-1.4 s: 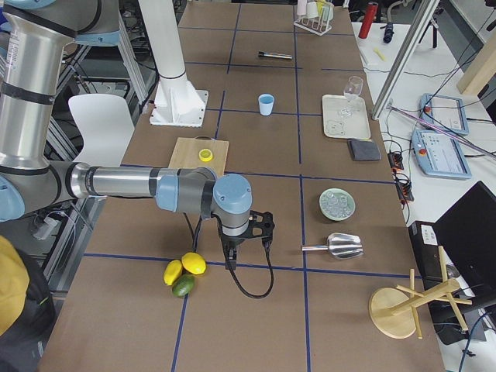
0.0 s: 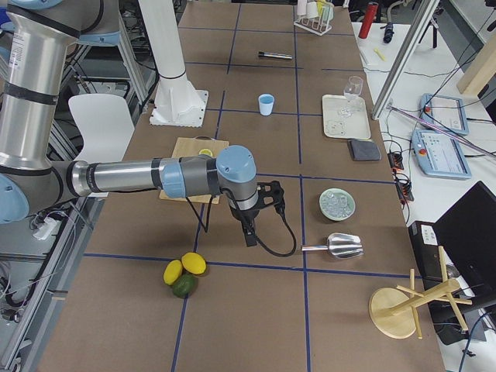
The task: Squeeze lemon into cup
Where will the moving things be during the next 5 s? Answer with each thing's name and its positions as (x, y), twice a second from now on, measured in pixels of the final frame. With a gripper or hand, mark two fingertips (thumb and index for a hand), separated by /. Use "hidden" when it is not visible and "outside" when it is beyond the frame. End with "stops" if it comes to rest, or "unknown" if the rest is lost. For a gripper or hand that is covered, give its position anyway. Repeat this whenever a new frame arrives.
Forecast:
robot's right gripper: (248, 216)/(252, 242) (257, 179)/(267, 200) (243, 145)/(248, 163) (229, 130)/(229, 146) (218, 132)/(217, 146) (216, 137)/(215, 151) (212, 142)/(210, 155) (208, 145)/(207, 157) (208, 145)/(206, 158) (207, 149)/(206, 162) (207, 149)/(206, 162)

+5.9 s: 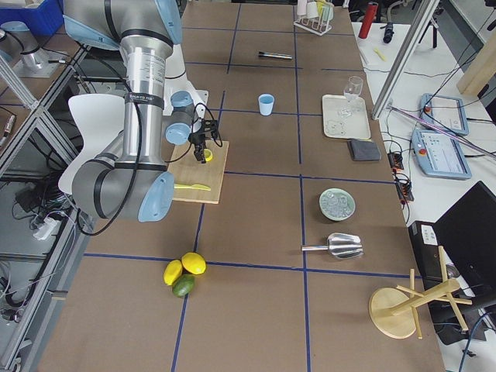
cut yellow lemon piece: (205, 154) (208, 155) (212, 139) (217, 120) (232, 101) (248, 86) (256, 88) (265, 91) hidden hidden hidden
robot's right gripper: (205, 151)/(204, 163) (207, 151)/(206, 161) (210, 142)/(209, 149) (215, 119)/(214, 125) (228, 92)/(226, 98) (250, 83)/(249, 88) (268, 84)/(267, 89) (268, 89)/(267, 93) (267, 89)/(265, 95) (266, 83)/(264, 94) (270, 84)/(269, 96)

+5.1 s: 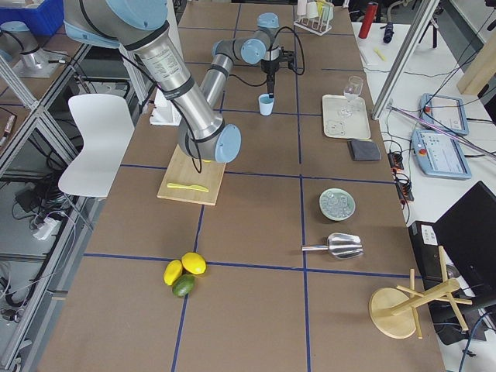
robot's left gripper: outside outside outside outside outside/(268, 3) (273, 12)/(272, 18) (280, 24)/(279, 30) (286, 30)/(284, 35) (299, 36)/(294, 41) (304, 36)/(298, 42) (292, 46)/(289, 54)
robot's right gripper: (272, 86)/(272, 99) (287, 112)/(293, 126) (283, 163)/(292, 181) (256, 218)/(259, 241) (241, 241)/(242, 267) (240, 246)/(240, 272) (240, 247)/(240, 274) (241, 247)/(241, 274) (241, 248)/(240, 275) stops

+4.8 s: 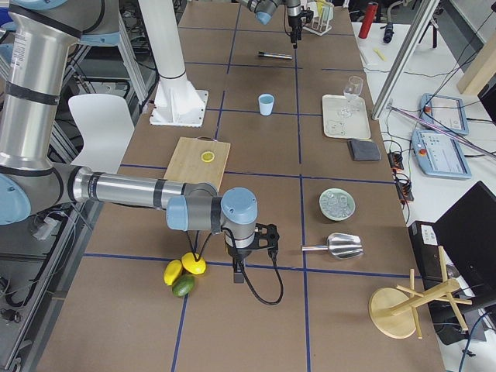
metal muddler with black tip: (275, 55) (275, 55) (275, 55) (275, 55) (279, 53) (283, 52) (289, 53) (293, 58) (287, 66) (281, 74) (275, 81)
human hand on the right: outside outside outside outside outside (84, 174)/(93, 177) (74, 171)/(81, 176) (63, 168)/(68, 175) (69, 170)/(72, 177) (75, 171)/(75, 178) (81, 172)/(78, 179)
robot's left gripper: (298, 41)/(294, 49) (289, 50)/(286, 58) (287, 53)/(285, 59) (285, 56)/(283, 62) (285, 58)/(284, 61) (289, 55)/(288, 57) (304, 50)/(302, 52) (304, 55)/(300, 57) (291, 55)/(286, 57) (287, 61)/(282, 63) (281, 70)/(276, 72)

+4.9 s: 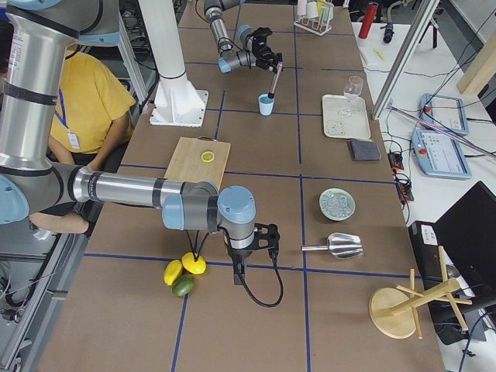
metal muddler with black tip: (275, 81) (273, 84) (270, 87) (270, 85) (273, 77) (275, 69) (273, 64) (271, 59) (269, 54) stops
robot's left gripper: (282, 70)/(277, 71) (279, 74)/(274, 76) (276, 83)/(271, 85) (277, 71)/(272, 72) (287, 63)/(282, 64) (288, 66)/(285, 68) (286, 58)/(284, 61) (281, 50)/(281, 53) (279, 53)/(278, 56) (279, 54)/(278, 59) (283, 44)/(280, 57)

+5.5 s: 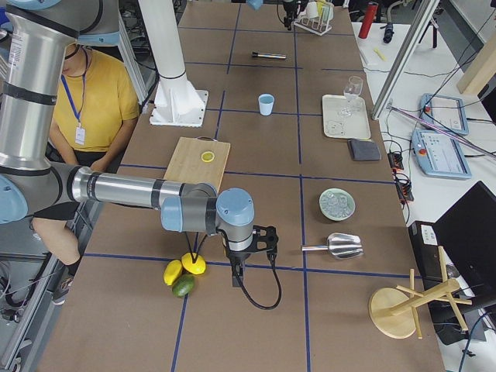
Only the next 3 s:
robot's left gripper: (293, 19)/(287, 30) outside outside stops

